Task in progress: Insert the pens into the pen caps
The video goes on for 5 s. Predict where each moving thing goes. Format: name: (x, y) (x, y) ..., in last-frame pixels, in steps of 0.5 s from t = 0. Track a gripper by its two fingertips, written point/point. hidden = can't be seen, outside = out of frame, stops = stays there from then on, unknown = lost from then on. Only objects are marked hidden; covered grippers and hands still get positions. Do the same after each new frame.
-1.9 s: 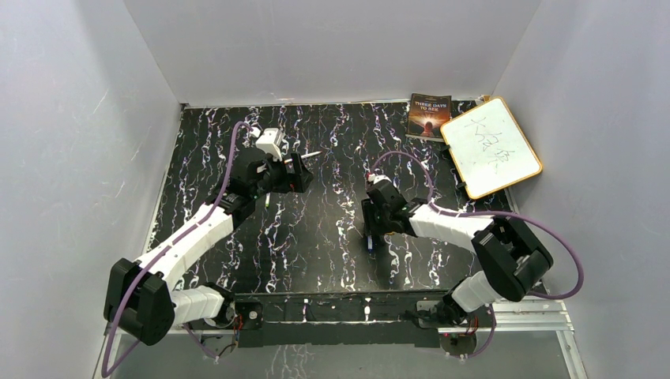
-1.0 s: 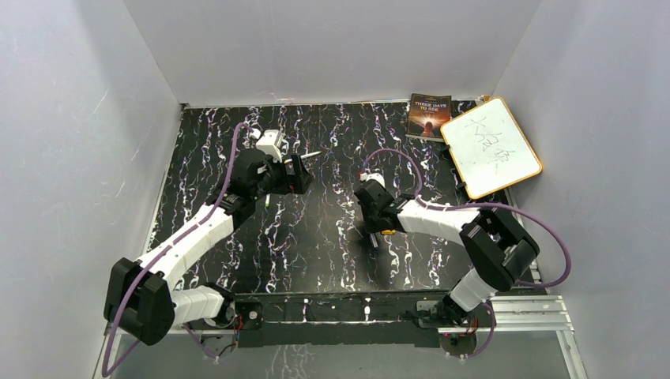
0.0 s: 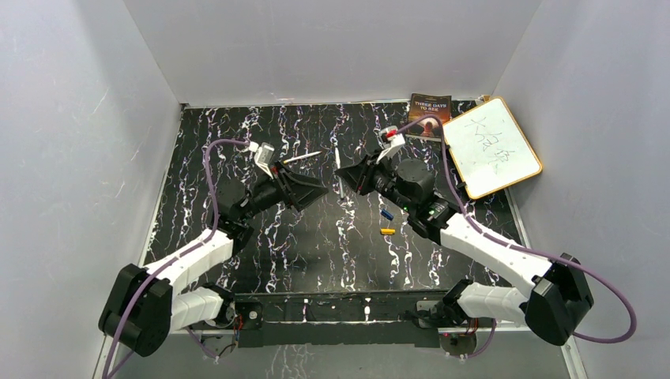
white pen with blue tip: (339, 174) (332, 164) (330, 164) (330, 165) (328, 165) (329, 168) (327, 173) (330, 180) (331, 185) stops
robot's left gripper: (321, 181)/(328, 188) (325, 179)/(326, 188) (329, 178)/(329, 182) (329, 176)/(328, 184) (334, 174)/(332, 182) (337, 179)/(337, 181) (337, 180)/(337, 182) (333, 186)/(333, 188) (331, 193)/(332, 195) (330, 199)/(330, 201) (331, 198)/(331, 200)
robot's right gripper: (337, 169)/(339, 169) (330, 159)/(331, 157) (328, 161)/(329, 159) (328, 161)/(330, 160) (327, 162)/(329, 160) (326, 162)/(328, 161) (327, 164)/(329, 162) (341, 166)/(347, 161) (371, 181)/(383, 179) (380, 197)/(392, 194) (380, 215)/(392, 213)

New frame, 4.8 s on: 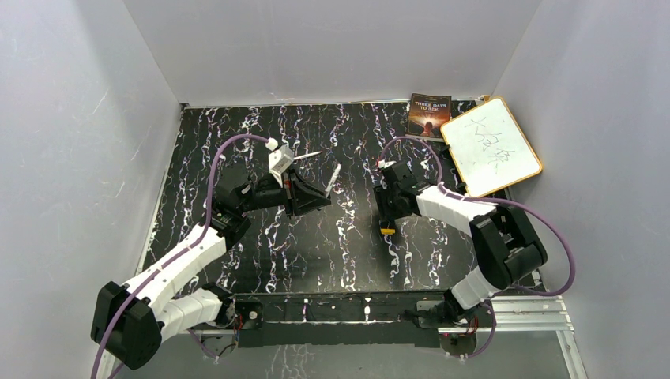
blue pen cap: hidden hidden hidden (386, 201) hidden hidden hidden (357, 161) (363, 151) (360, 160) (356, 162)
robot's right gripper: (381, 217)/(392, 215) (382, 216)/(386, 216) (378, 185)/(392, 184) (382, 193)/(391, 193) (385, 199)/(389, 199) (380, 200)/(384, 200) (365, 164)/(367, 165) (358, 152)/(358, 153) (366, 142)/(365, 141) (356, 165)/(355, 164) (356, 160)/(355, 158)

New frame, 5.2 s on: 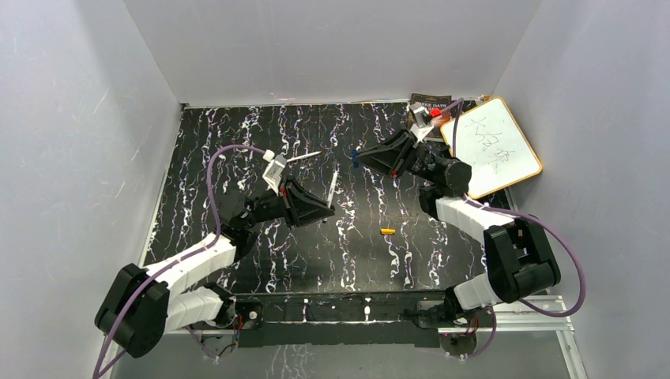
blue pen cap: (355, 158) hidden hidden hidden hidden (347, 218) hidden hidden hidden (352, 210) (351, 211)
robot's right gripper: (354, 156)/(353, 154) (343, 146)/(342, 143) (339, 186)/(342, 184) (340, 214)/(342, 211) (343, 212)/(346, 206) (340, 215)/(341, 214) (342, 227)/(343, 226) (347, 214)/(348, 213) (356, 217)/(358, 216) (355, 204)/(356, 203) (353, 191)/(360, 188)

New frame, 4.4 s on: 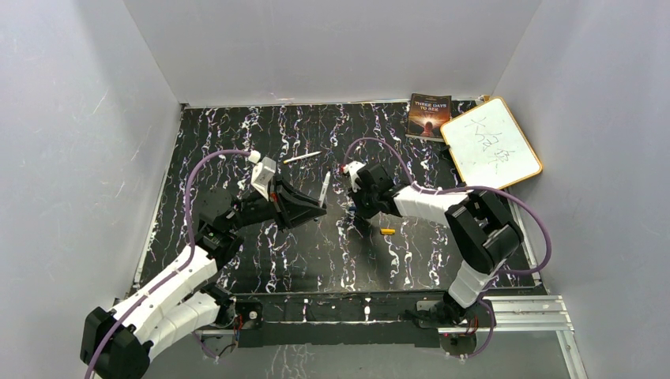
blue pen cap: (353, 209) (351, 210) (350, 212) (349, 213) (349, 210) (350, 207) hidden hidden hidden (351, 129) (344, 132)
robot's right gripper: (357, 213)/(358, 212) (354, 195)/(355, 195) (350, 179)/(363, 177) (346, 193)/(365, 192) (345, 194)/(358, 194) (349, 196)/(354, 196) (348, 195)/(356, 195) (349, 194)/(353, 194) (351, 193)/(354, 192) (355, 133)/(359, 133) (347, 120)/(348, 119)

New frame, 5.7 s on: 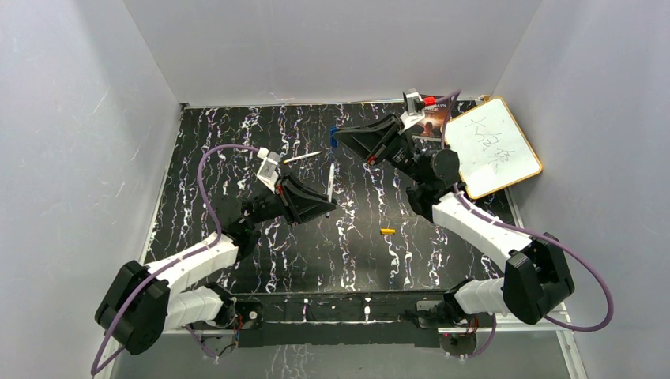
white pen with blue tip: (330, 188) (329, 188) (329, 188) (330, 185) (330, 184) (330, 182) (331, 177) (332, 172) stops
robot's left gripper: (337, 203)/(336, 204) (335, 202)/(335, 204) (335, 201)/(335, 203) (336, 199)/(336, 201) (336, 199)/(336, 201) (336, 196)/(336, 198) (337, 187)/(338, 189) stops
robot's right gripper: (333, 132)/(333, 130) (334, 136)/(334, 134) (334, 137)/(334, 135) (332, 140)/(332, 138) (332, 143)/(331, 141) (331, 145)/(331, 143) (331, 145)/(331, 143) (331, 145)/(331, 143) (330, 147)/(330, 144) (334, 149)/(335, 146) (326, 159)/(330, 148)

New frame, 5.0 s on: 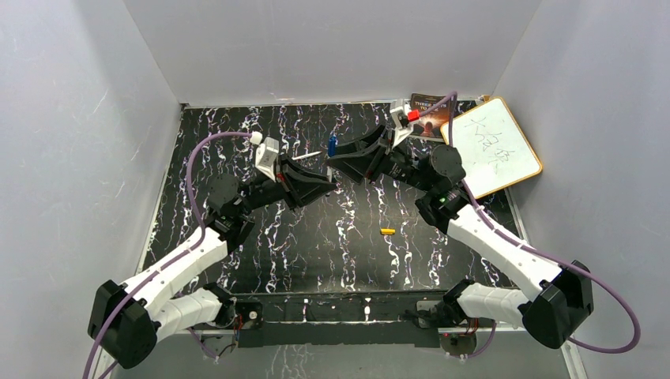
white pen with blue tip: (330, 169) (327, 168) (328, 170) (329, 172) (331, 174) (333, 176) (335, 177) (338, 177) (340, 176) stops
blue pen cap: (332, 147) (327, 145) (328, 144) (330, 144) (332, 144) (335, 147) (338, 150) (341, 150) (344, 151) (346, 151) (349, 149)

